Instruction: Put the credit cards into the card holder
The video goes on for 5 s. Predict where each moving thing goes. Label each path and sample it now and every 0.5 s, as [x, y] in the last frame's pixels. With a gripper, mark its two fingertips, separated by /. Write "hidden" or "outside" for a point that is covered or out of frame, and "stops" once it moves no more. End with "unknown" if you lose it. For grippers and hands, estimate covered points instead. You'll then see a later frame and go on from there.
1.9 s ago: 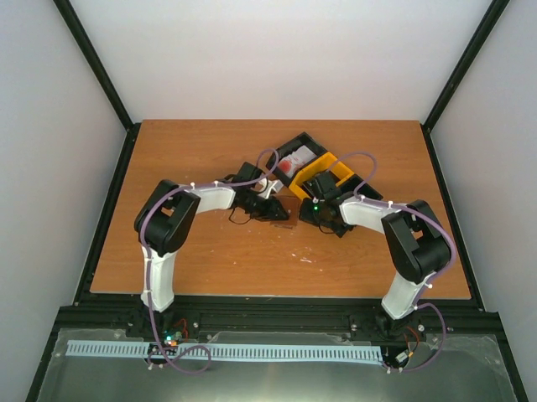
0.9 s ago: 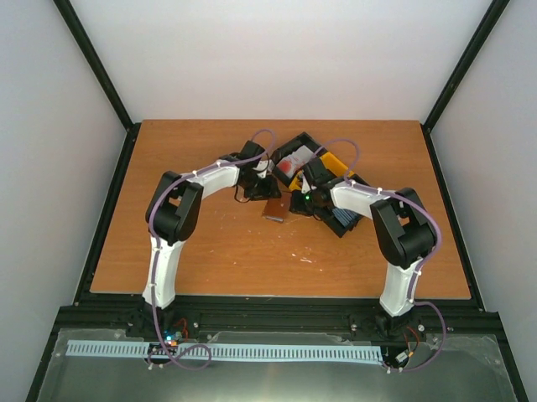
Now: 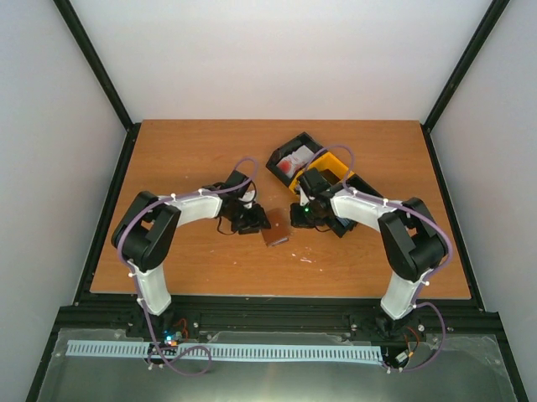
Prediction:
robot's right gripper: [292, 224]/[294, 224] [287, 224]/[290, 224] [281, 223]/[283, 223] [283, 219]/[290, 218] [282, 222]/[289, 222] [283, 223]/[289, 222] [280, 223]/[289, 222] [285, 222]/[288, 222] [287, 222]/[288, 222] [284, 224]/[284, 224] [281, 224]/[282, 224]

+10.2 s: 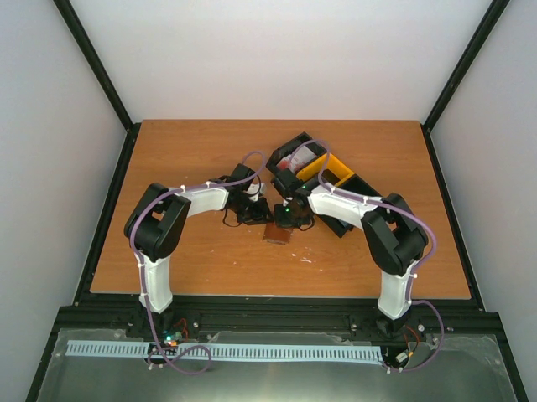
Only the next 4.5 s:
robot's left gripper: [267, 223]/[273, 222] [267, 223]/[273, 222] [267, 223]/[273, 222] [267, 223]/[273, 222] [267, 223]/[273, 222] [267, 223]/[273, 222] [267, 223]/[272, 221] [256, 217]/[265, 215] [222, 188]/[248, 186] [161, 172]/[192, 170]
robot's right gripper: [283, 225]/[284, 224] [283, 227]/[284, 227] [283, 227]/[284, 227] [283, 227]/[284, 227] [283, 228]/[283, 228] [283, 229]/[283, 229] [278, 223]/[278, 223] [272, 200]/[277, 200] [328, 207]/[347, 211] [387, 206]/[419, 216]

